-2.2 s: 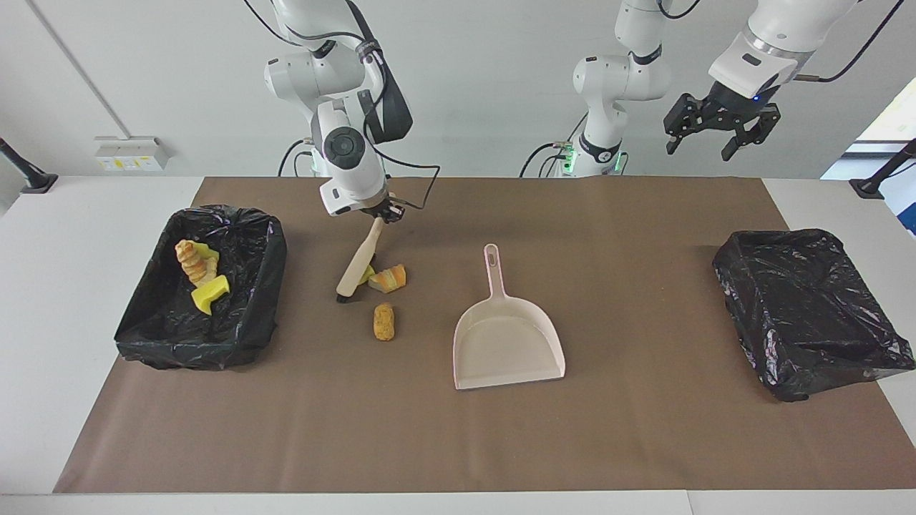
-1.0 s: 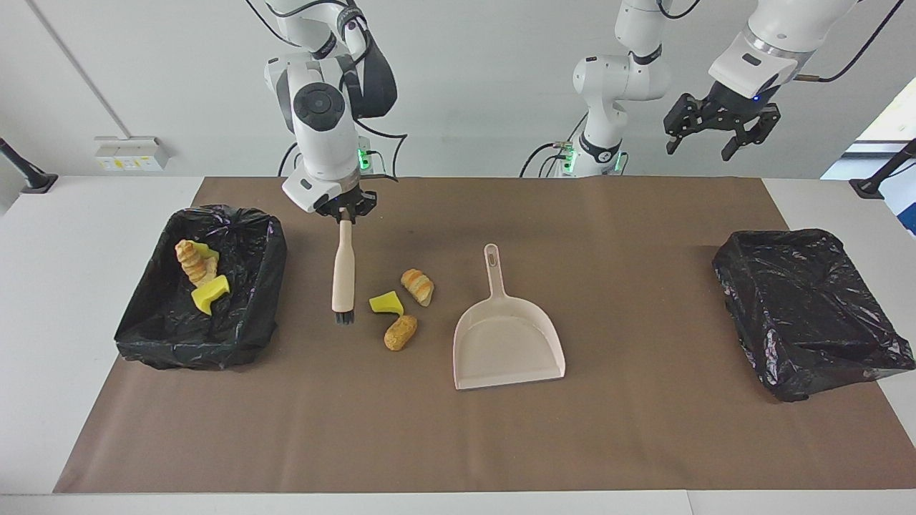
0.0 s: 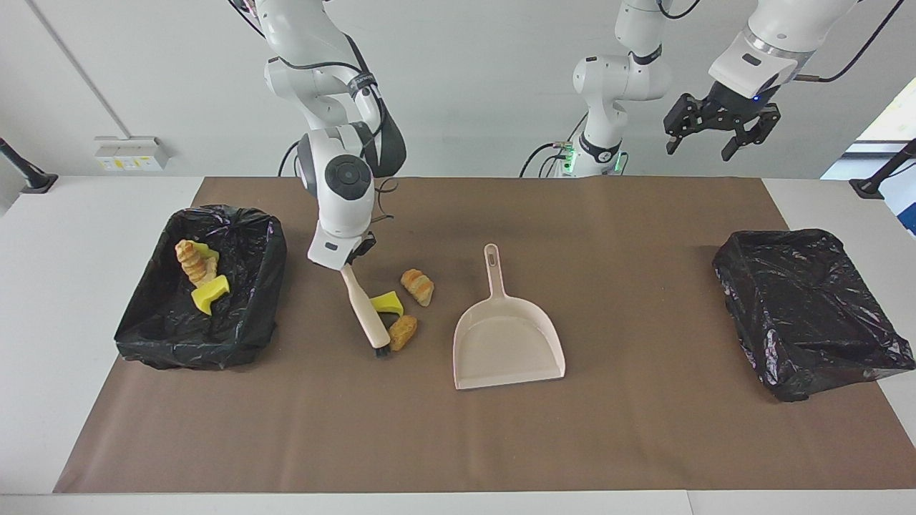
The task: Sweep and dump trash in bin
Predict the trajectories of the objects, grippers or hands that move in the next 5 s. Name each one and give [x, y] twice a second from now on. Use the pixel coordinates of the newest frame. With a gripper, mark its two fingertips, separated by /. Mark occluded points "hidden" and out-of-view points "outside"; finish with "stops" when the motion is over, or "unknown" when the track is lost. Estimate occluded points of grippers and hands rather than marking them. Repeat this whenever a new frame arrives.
beige hand brush: [365, 309] [349, 302] [342, 300] [341, 300] stops
robot's left gripper: [673, 151]/[724, 156] [673, 151]/[724, 156] [673, 151]/[724, 156] [673, 151]/[724, 156] [673, 151]/[724, 156] [673, 151]/[724, 156] [661, 159]/[712, 164] [576, 225]/[622, 228] [503, 277]/[543, 278] [490, 280]/[529, 282] [490, 284]/[516, 286]
robot's right gripper: [337, 266]/[348, 263] [330, 254]/[341, 251] [321, 254]/[332, 252] stops

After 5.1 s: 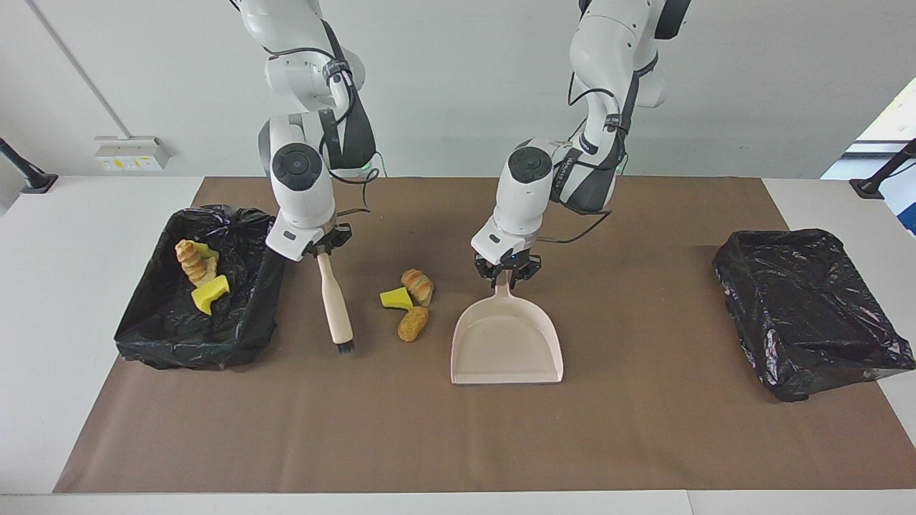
beige hand brush: [335, 300] [335, 299] [353, 286] [383, 289] [436, 274] [427, 272] [419, 287] [443, 308] [473, 285] [440, 270] [371, 267]
pale pink dustpan: [505, 333] [502, 321] [508, 296] [501, 279] [499, 276] [504, 282] [510, 289] [514, 292] [514, 289] [541, 287] [631, 280]
striped toy croissant: [418, 286] [418, 286] [418, 286] [421, 285] [471, 270] [504, 271] [512, 278] [516, 280] [515, 276] [541, 273] [629, 266]
yellow sponge piece: [396, 299] [396, 299] [396, 299] [406, 298] [462, 289] [486, 291] [495, 298] [499, 300] [505, 298] [528, 295] [618, 287]
oval golden toy bread: [414, 323] [414, 323] [414, 323] [414, 323] [449, 325] [457, 326] [463, 324] [475, 321] [520, 306] [547, 303] [640, 298]
robot's left gripper: [493, 285]/[511, 286] [513, 271]/[526, 275] [539, 250]/[549, 257] [541, 244]/[548, 254] [537, 244]/[543, 253] [540, 249]/[546, 258] [555, 258]/[562, 268] [557, 259]/[564, 268] [558, 259]/[564, 269] [578, 264]/[583, 274] [685, 257]/[692, 268]
robot's right gripper: [316, 255]/[328, 252] [320, 253]/[331, 251] [348, 239]/[358, 239] [376, 242]/[387, 241] [432, 227]/[441, 224] [415, 221]/[425, 218] [371, 264]/[381, 260] [411, 270]/[421, 266] [453, 240]/[463, 236] [430, 224]/[441, 221] [365, 215]/[377, 215]

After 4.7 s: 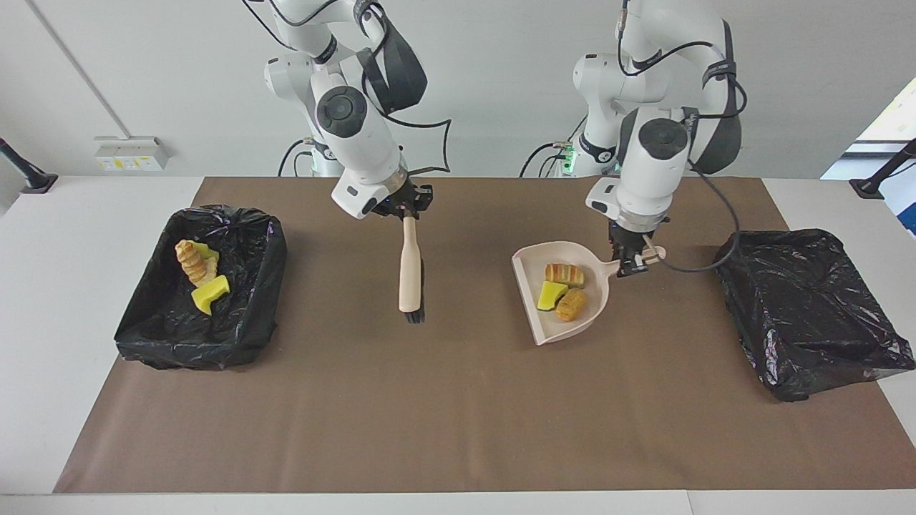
beige hand brush: [411, 267] [331, 266] [384, 242] [438, 221] [445, 222] stops
pale pink dustpan: [565, 288] [695, 272] [804, 261] [851, 260] [874, 253] [877, 246] [763, 271] [616, 302] [525, 329] [474, 335] [454, 337]
striped toy croissant: [565, 273] [692, 259] [796, 245] [841, 245] [803, 261] [799, 279] hidden [799, 279] stops
yellow sponge piece: [551, 295] [683, 279] [791, 266] [832, 267] [776, 283] [761, 267] hidden [764, 280] stops
oval golden toy bread: [571, 305] [707, 291] [823, 276] [864, 276] [812, 294] [794, 309] hidden [794, 309] stops
robot's left gripper: [617, 264]/[622, 275] [751, 246]/[761, 258] [865, 228]/[878, 238] outside outside outside [822, 217]/[836, 229] [632, 247]/[646, 254] [527, 276]/[541, 279] [468, 286]/[481, 287] [452, 284]/[474, 286]
robot's right gripper: [405, 218]/[416, 216] [338, 215]/[349, 216] [381, 196]/[391, 196] [433, 177]/[443, 177] [438, 184]/[448, 183] [442, 184]/[451, 183] [441, 186]/[453, 186] [435, 187]/[459, 186] [416, 205]/[452, 203] [371, 227]/[409, 229] [338, 230]/[380, 233]

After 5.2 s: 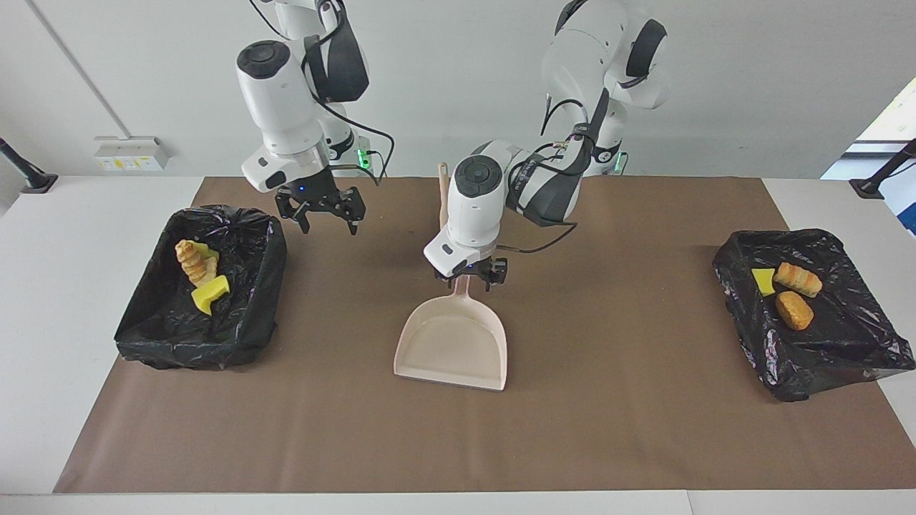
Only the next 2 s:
robot's left gripper: [453, 285]/[486, 288] [540, 254]/[586, 256] [656, 173]/[709, 180] [685, 149]/[740, 155] [692, 145]/[747, 151]
robot's right gripper: [309, 231]/[352, 232] [226, 208]/[273, 212] [176, 160]/[227, 166] [178, 160]/[230, 165] [185, 160]/[235, 165]

